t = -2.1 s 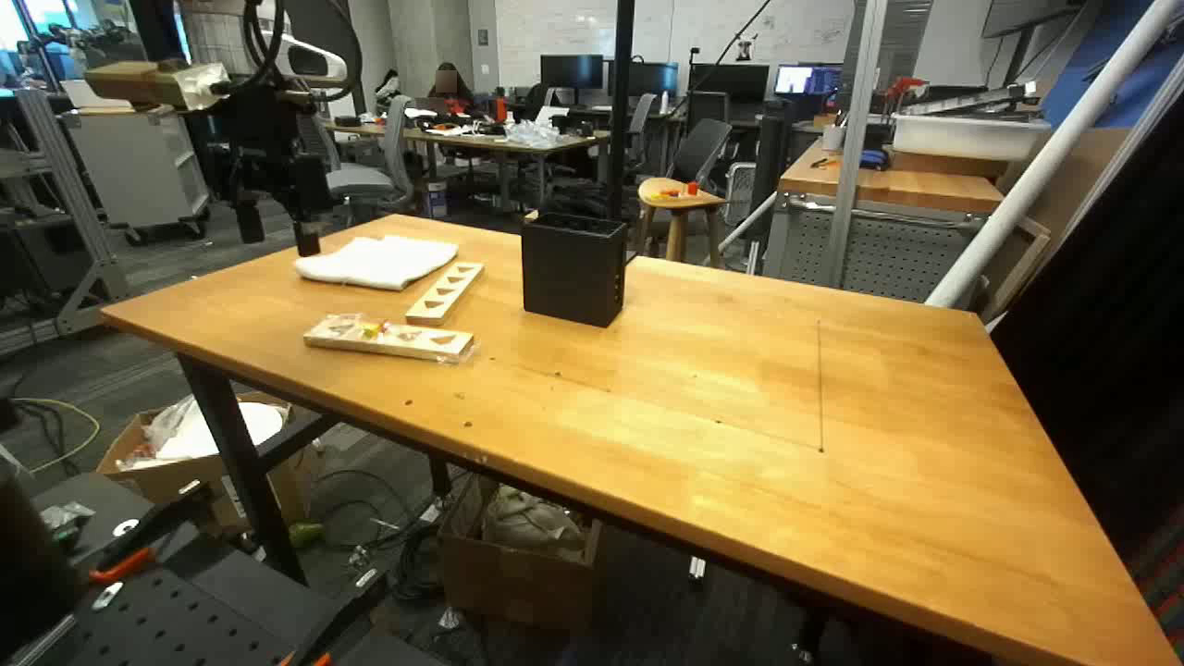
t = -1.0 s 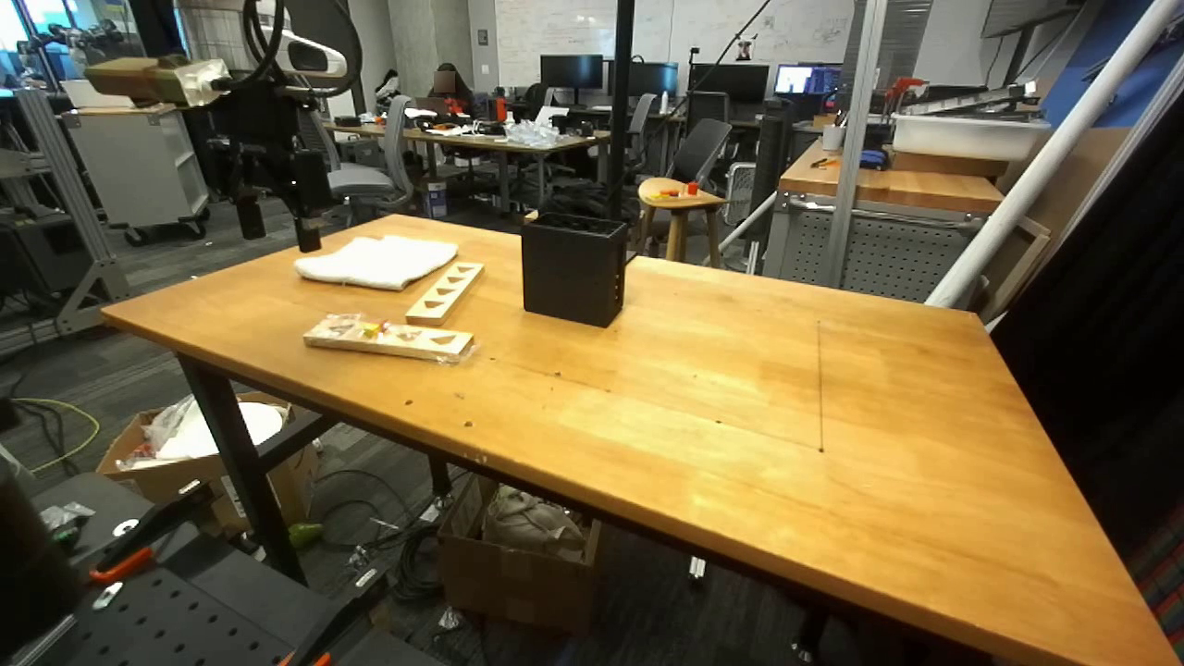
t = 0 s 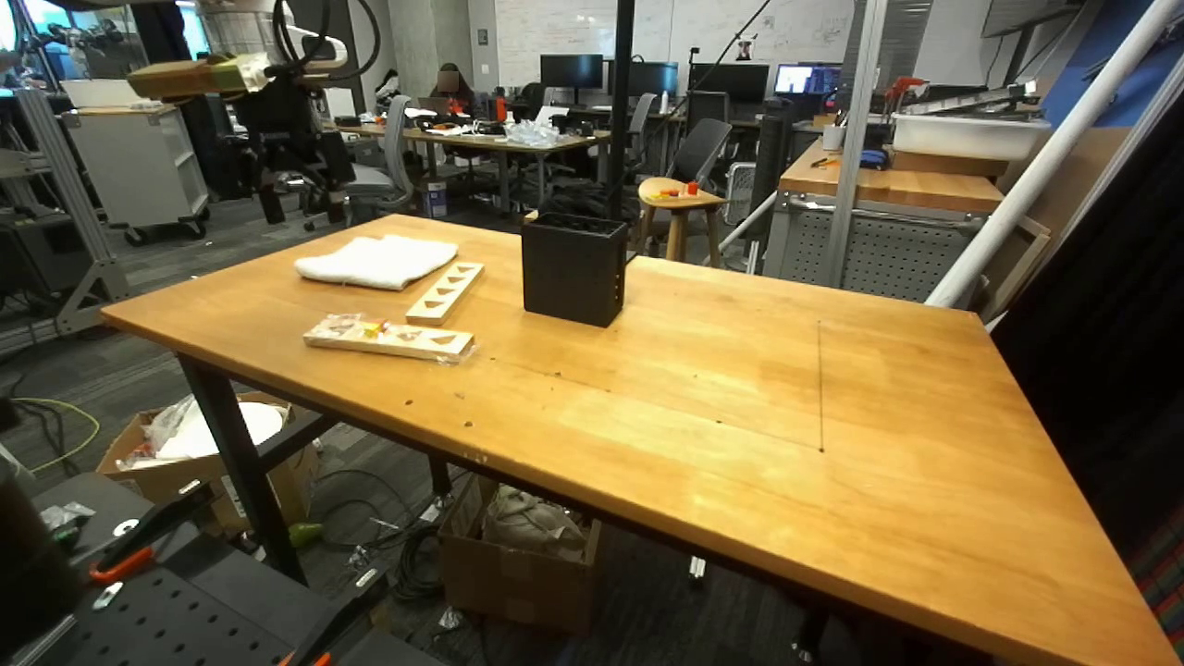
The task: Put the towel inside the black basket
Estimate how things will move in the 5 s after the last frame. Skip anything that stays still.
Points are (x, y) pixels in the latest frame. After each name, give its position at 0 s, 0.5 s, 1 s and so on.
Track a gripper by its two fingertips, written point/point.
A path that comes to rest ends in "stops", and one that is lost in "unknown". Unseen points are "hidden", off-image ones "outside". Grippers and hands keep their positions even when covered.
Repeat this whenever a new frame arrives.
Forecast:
white towel: (377, 261) (377, 261) (377, 261) (377, 261) (375, 262) (372, 263) (374, 259) (375, 254) (377, 250) (422, 204) (486, 181)
gripper: (338, 222)/(281, 223) (360, 188)/(306, 194) (383, 184)/(334, 190) (411, 214)/(365, 219) (408, 256)/(363, 255) (399, 263)/(364, 262) (376, 256)/(367, 256) (373, 247)/(367, 247) (390, 224)/(384, 224) (433, 176)/(426, 177) (499, 152)/(492, 153)

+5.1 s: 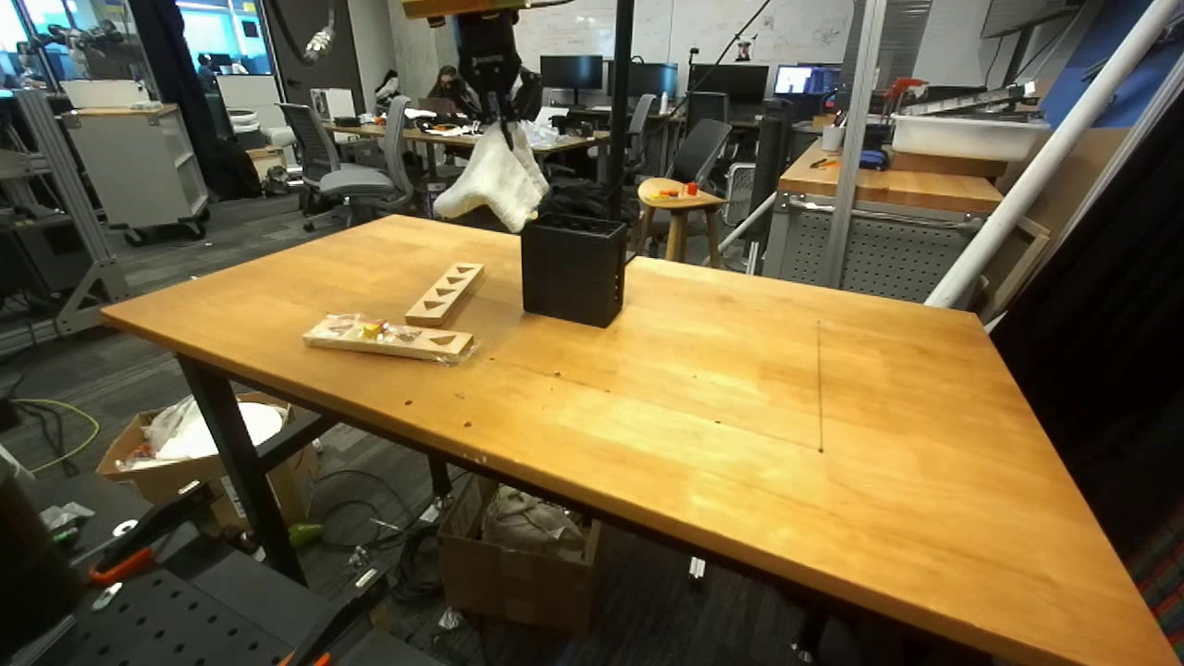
white towel: (496, 179) (533, 185) (556, 195) (562, 213) (562, 233) (563, 234) (564, 234) (564, 232) (566, 232) stops
gripper: (510, 151)/(503, 152) (573, 154)/(565, 155) (582, 163)/(574, 164) (578, 189)/(571, 189) (578, 211)/(571, 211) (583, 227)/(575, 226) (582, 240)/(575, 239) (580, 244)/(573, 243) (581, 244)/(574, 243) (591, 243)/(570, 239) (600, 242)/(566, 235)

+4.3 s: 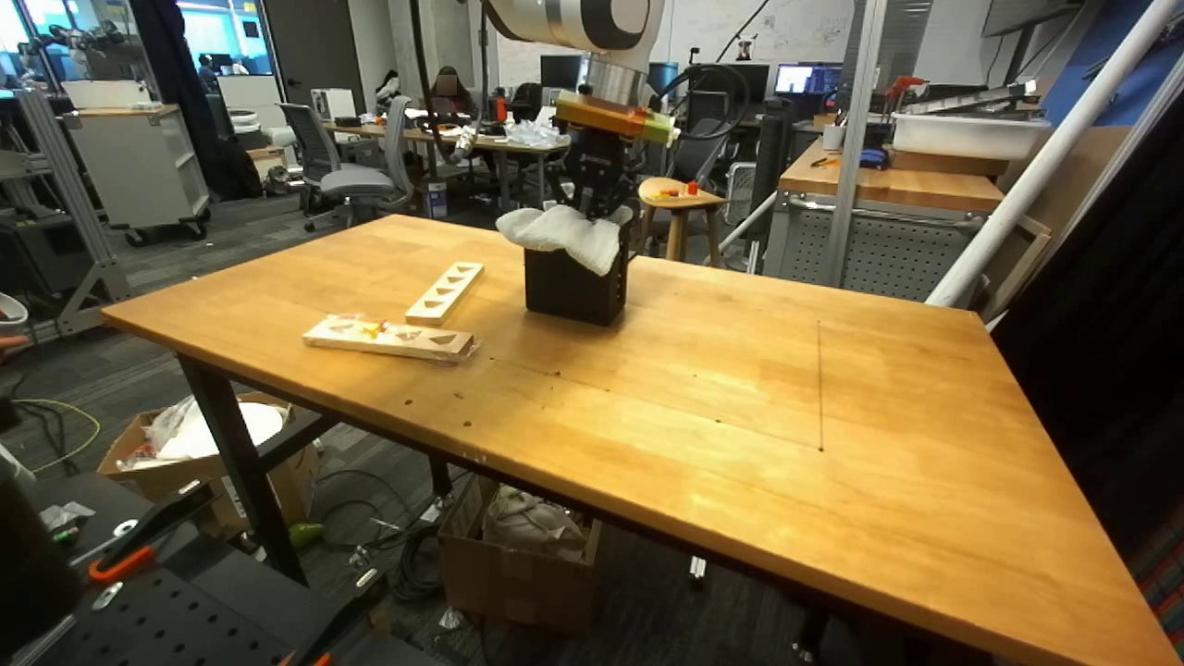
gripper: (585, 243)/(575, 241) (603, 242)/(563, 234) (592, 240)/(581, 238) (599, 239)/(576, 235) (601, 232)/(580, 229) (604, 226)/(580, 222) (617, 213)/(571, 207) (622, 197)/(591, 195) (625, 177)/(603, 177) (609, 176)/(608, 176) (598, 189)/(598, 189)

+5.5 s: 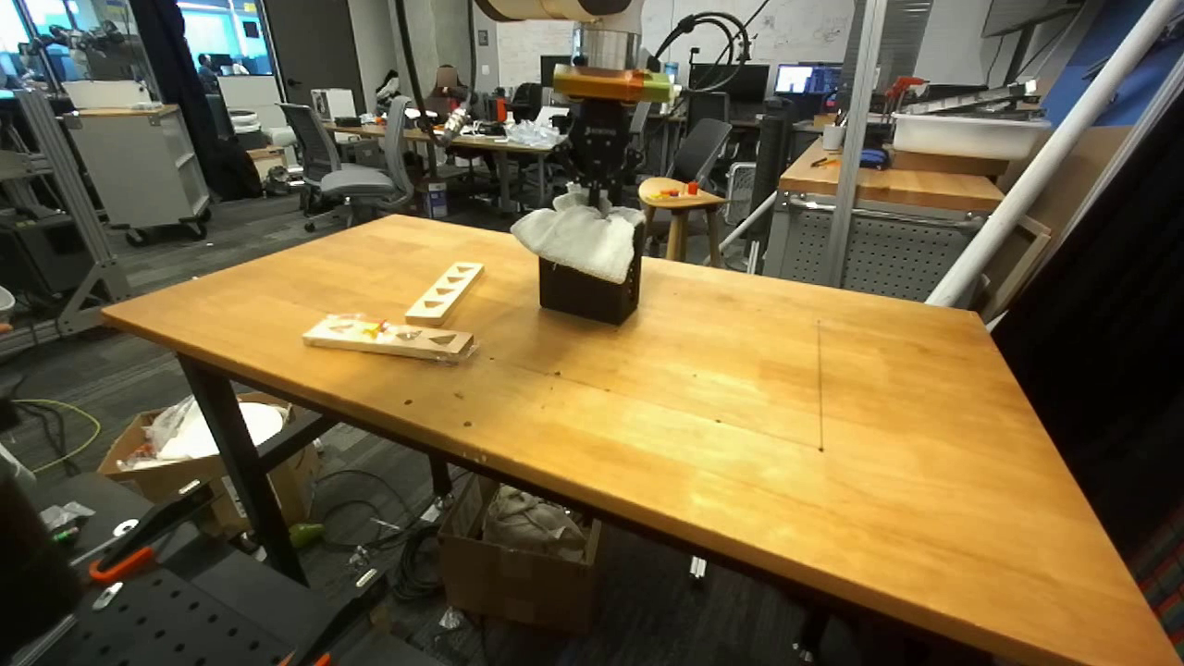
gripper: (596, 216)/(595, 216) (591, 233)/(590, 233) (588, 245)/(587, 245) (585, 258)/(584, 258) (583, 274)/(583, 274) (586, 272)/(586, 271) (602, 249)/(602, 249) (615, 207)/(614, 207) (604, 186)/(604, 185) (576, 181)/(575, 181) (563, 196)/(562, 196)

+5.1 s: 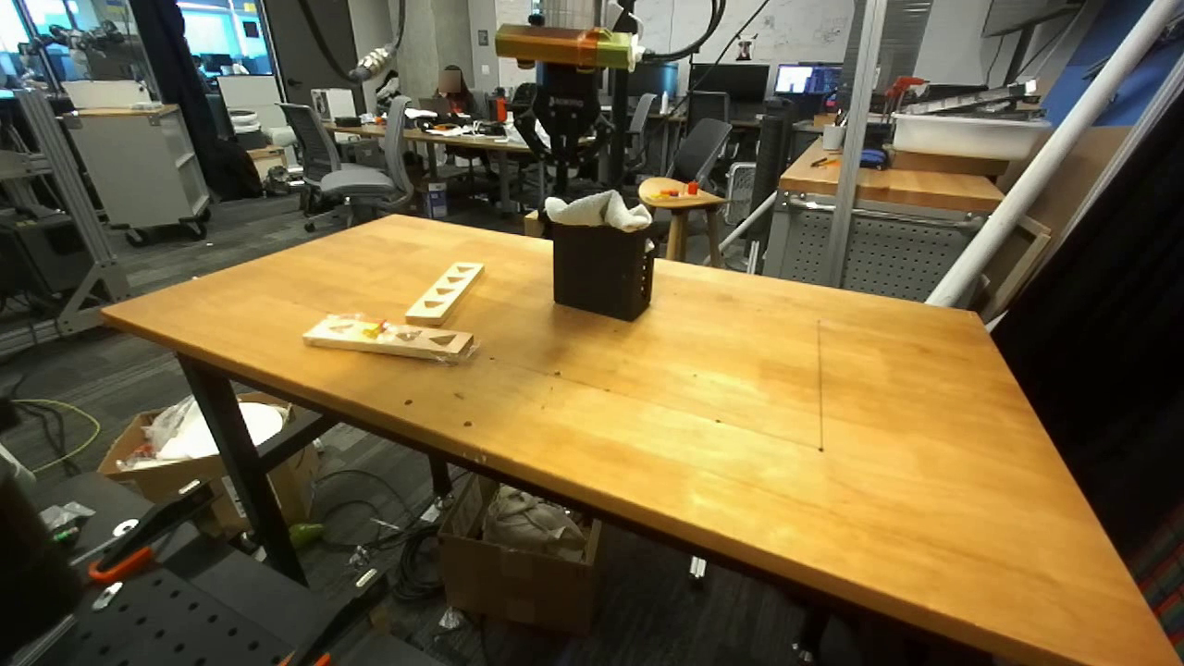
white towel: (599, 224) (599, 224) (599, 224) (602, 224) (603, 224) (603, 227) (603, 234) (601, 243) (600, 252) (599, 257) hidden
gripper: (565, 197)/(564, 197) (577, 200)/(576, 200) (592, 202)/(592, 202) (612, 205)/(612, 205) (619, 211)/(618, 211) (618, 217)/(618, 217) (614, 230)/(614, 230) (606, 241)/(605, 241) (602, 257)/(601, 257) (600, 262)/(600, 262) (609, 251)/(608, 251)

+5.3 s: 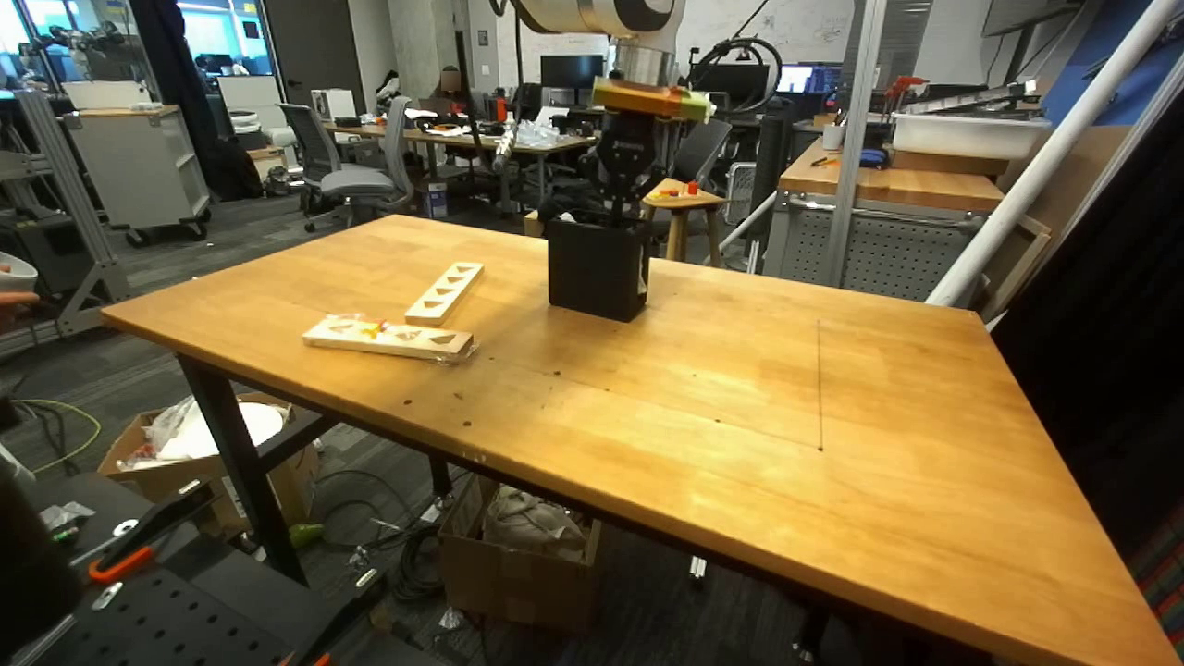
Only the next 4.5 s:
gripper: (617, 230)/(616, 230) (605, 214)/(604, 214) (579, 208)/(578, 208) (565, 214)/(565, 214) (566, 218)/(565, 218) (572, 219)/(571, 219) (580, 221)/(580, 220) (580, 221)/(579, 221) (577, 223)/(577, 222) (574, 229)/(574, 229)

